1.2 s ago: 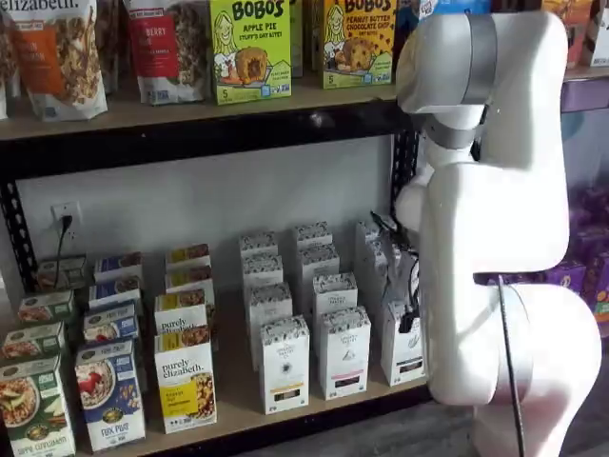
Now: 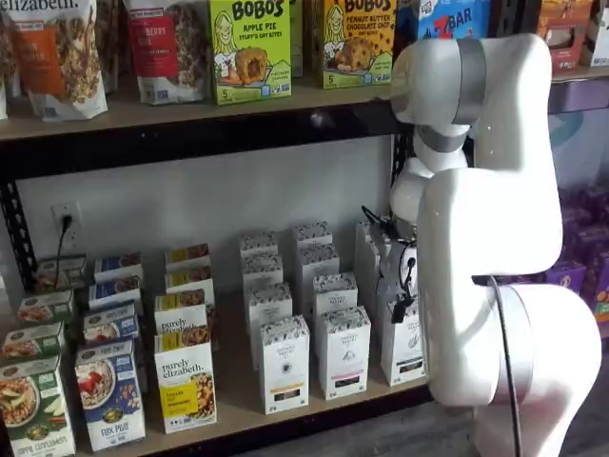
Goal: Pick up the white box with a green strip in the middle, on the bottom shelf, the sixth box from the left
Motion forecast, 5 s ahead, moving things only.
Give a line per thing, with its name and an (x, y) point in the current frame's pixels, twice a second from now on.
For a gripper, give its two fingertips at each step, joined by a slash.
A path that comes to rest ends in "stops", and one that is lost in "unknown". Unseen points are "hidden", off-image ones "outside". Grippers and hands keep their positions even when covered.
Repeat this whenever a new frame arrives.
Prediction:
white box with green strip: (406, 342) (406, 342) (406, 342) (406, 342) (406, 342) (406, 342) (406, 348) (405, 358) stops
robot gripper: (396, 323)/(389, 306) (396, 328)/(390, 310) (399, 332)/(392, 314) (404, 336)/(397, 317) (406, 339)/(399, 321) (406, 339)/(400, 324) (405, 341)/(400, 327) (405, 345)/(400, 330) (402, 354)/(397, 340) stops

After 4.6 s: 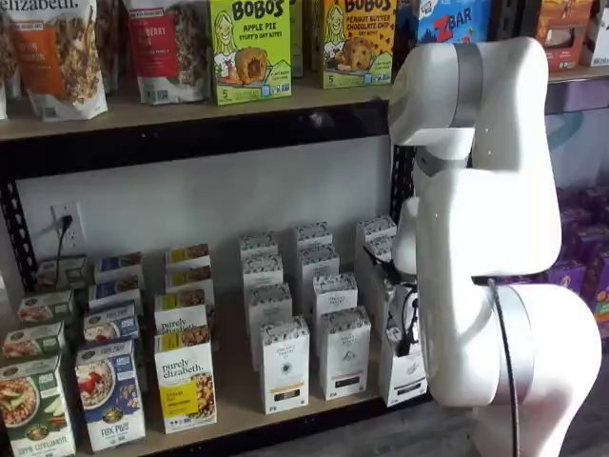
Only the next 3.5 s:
white box with green strip: (405, 361) (407, 360) (413, 358) (420, 353) (420, 342) (420, 326) (421, 305) (421, 280)
robot gripper: (402, 356)/(396, 342) (405, 354)/(400, 340) (411, 350)/(405, 336) (416, 338)/(410, 324) (414, 324)/(408, 309) (416, 305)/(410, 291) (417, 280)/(412, 268) (419, 253)/(413, 242)

